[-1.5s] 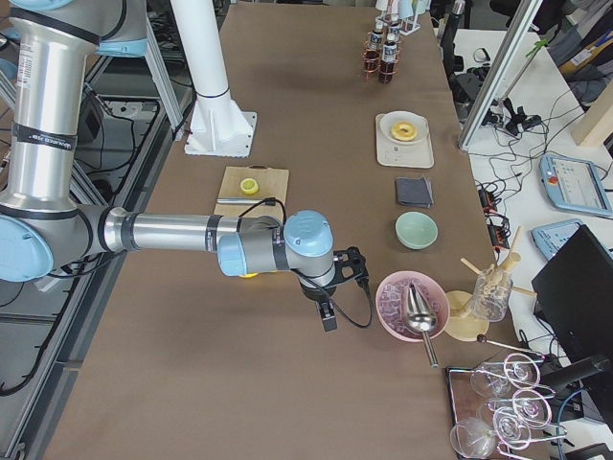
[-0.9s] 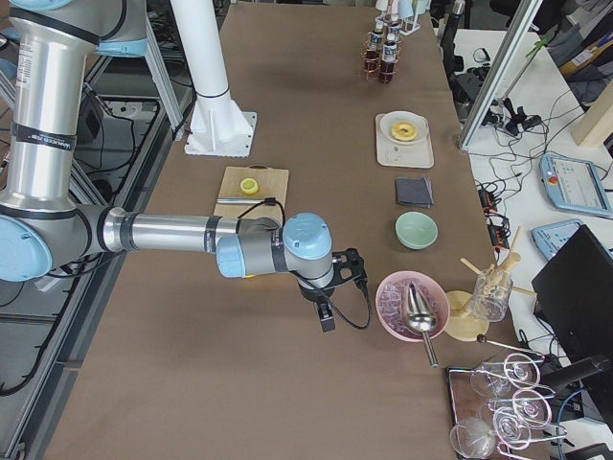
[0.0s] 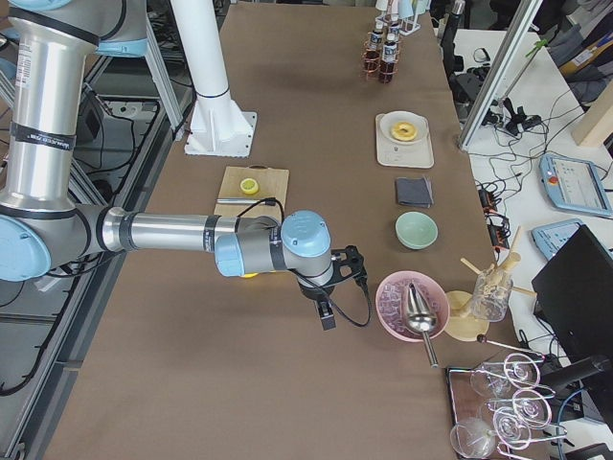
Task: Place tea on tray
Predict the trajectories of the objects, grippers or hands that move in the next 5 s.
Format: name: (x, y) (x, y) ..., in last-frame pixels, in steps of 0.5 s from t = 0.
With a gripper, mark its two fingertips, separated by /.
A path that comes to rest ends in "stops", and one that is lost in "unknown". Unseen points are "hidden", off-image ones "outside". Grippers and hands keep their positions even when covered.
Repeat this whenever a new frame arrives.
robot's left gripper: outside outside outside outside outside outside outside (364, 4)/(360, 13) (369, 18)/(364, 27) (376, 23)/(371, 32) (378, 25)/(374, 33)
robot's right gripper: (318, 291)/(328, 323) (315, 291)/(324, 324) (312, 290)/(321, 323) (311, 291)/(320, 324) (309, 293)/(318, 326) stops

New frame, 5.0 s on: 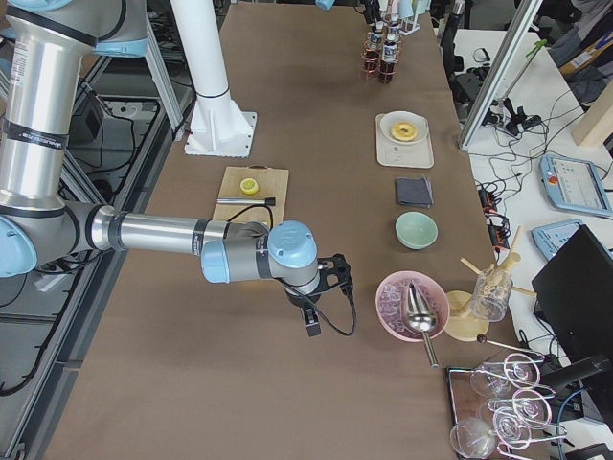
dark tea bottle with white cap: (374, 48) (374, 48) (374, 48) (374, 47) (374, 43) (375, 39) (370, 32) (361, 24) (351, 33) (340, 59) (329, 85)
robot's left gripper: (378, 25)/(374, 33) (379, 26)/(375, 34) (379, 27)/(376, 34) (379, 29)/(377, 34) (379, 29)/(378, 32) (381, 14)/(380, 17) outside outside (352, 12)/(350, 14) (340, 38)/(339, 41) (328, 67)/(327, 72)

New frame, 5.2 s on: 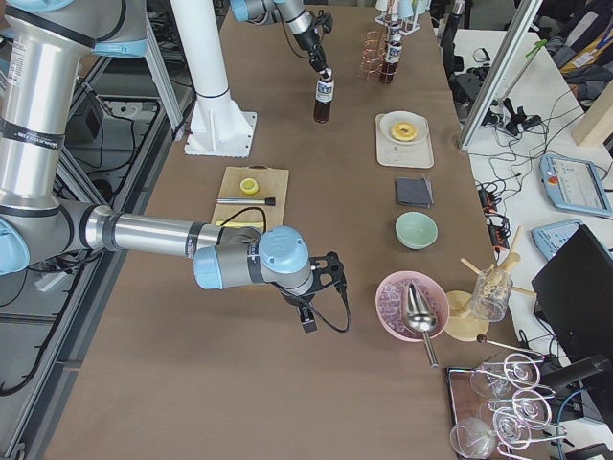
dark tea bottle with white cap: (324, 98) (322, 104) (320, 110) (319, 115) stops
robot's left gripper: (327, 76)/(326, 80) (326, 86)/(325, 91) (323, 91)/(322, 96) (323, 94)/(322, 99) (324, 96)/(323, 101) (324, 96)/(323, 101) (324, 95)/(323, 101) (324, 89)/(322, 98) (335, 65)/(333, 75) (348, 33)/(345, 43) (357, 7)/(353, 18)
robot's right gripper: (302, 290)/(311, 323) (302, 289)/(311, 322) (301, 289)/(310, 322) (301, 290)/(310, 322) (300, 290)/(309, 323) (300, 292)/(308, 325) (300, 291)/(309, 324) (308, 279)/(317, 312) (318, 244)/(326, 275) (327, 212)/(334, 241) (331, 176)/(337, 202)

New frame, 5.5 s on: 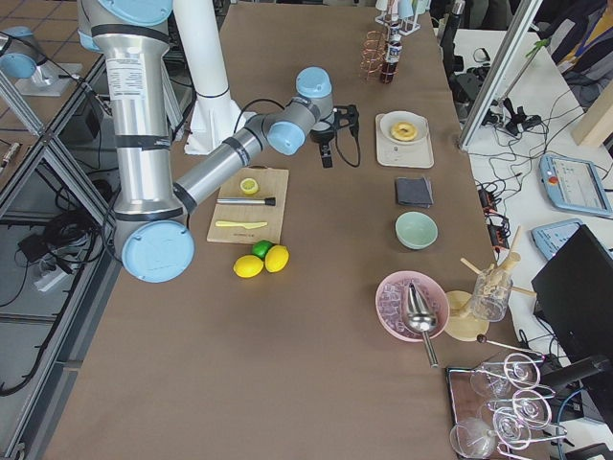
dark tea bottle with white cap: (319, 119) (319, 119) (319, 119) (319, 119) (319, 119) (320, 118) (329, 116) (338, 113) (364, 121) (390, 130) (407, 136)
robot's left gripper: outside/(356, 5) outside/(357, 8) outside/(354, 8) (352, 0)/(347, 8) outside/(346, 6) outside/(346, 6) outside/(346, 6) outside/(346, 5) outside/(347, 2) outside outside
robot's right gripper: (325, 134)/(327, 157) (311, 89)/(309, 107) (310, 83)/(309, 98) (315, 88)/(315, 102) (319, 92)/(320, 105) (319, 94)/(319, 104) (320, 95)/(320, 100) (336, 90)/(336, 96) (373, 95)/(373, 101) (404, 106)/(404, 112) (413, 110)/(413, 115)

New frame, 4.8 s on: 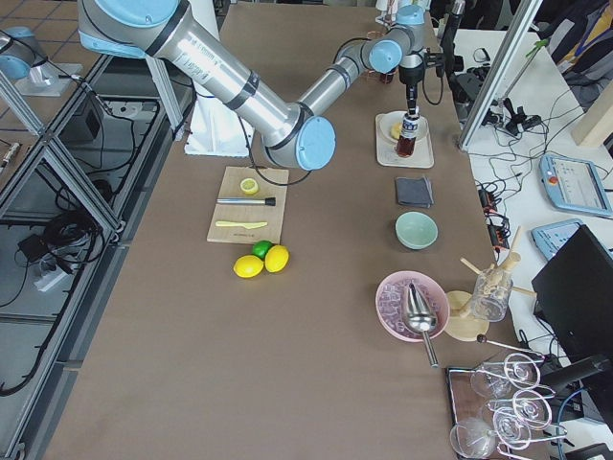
robot's right gripper: (412, 109)/(412, 115) (413, 112)/(413, 118) (412, 115)/(412, 121) (412, 116)/(412, 122) (411, 116)/(411, 122) (411, 107)/(412, 121) (401, 114)/(401, 133) (391, 162)/(396, 185) (370, 222)/(381, 249) (347, 255)/(356, 285) (338, 269)/(347, 301)

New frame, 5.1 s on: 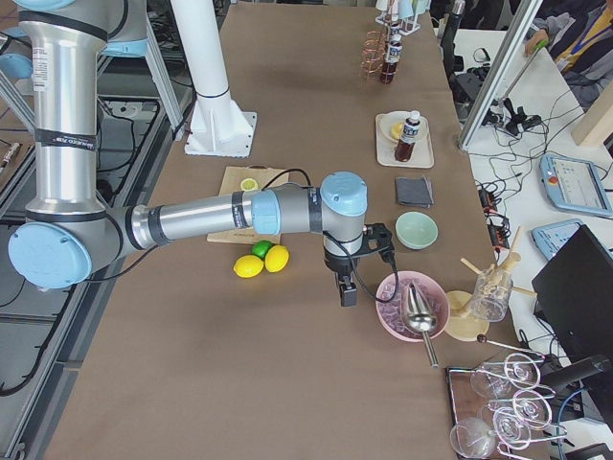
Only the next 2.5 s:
robot's right gripper: (336, 273)/(345, 304) (329, 284)/(338, 316) stops

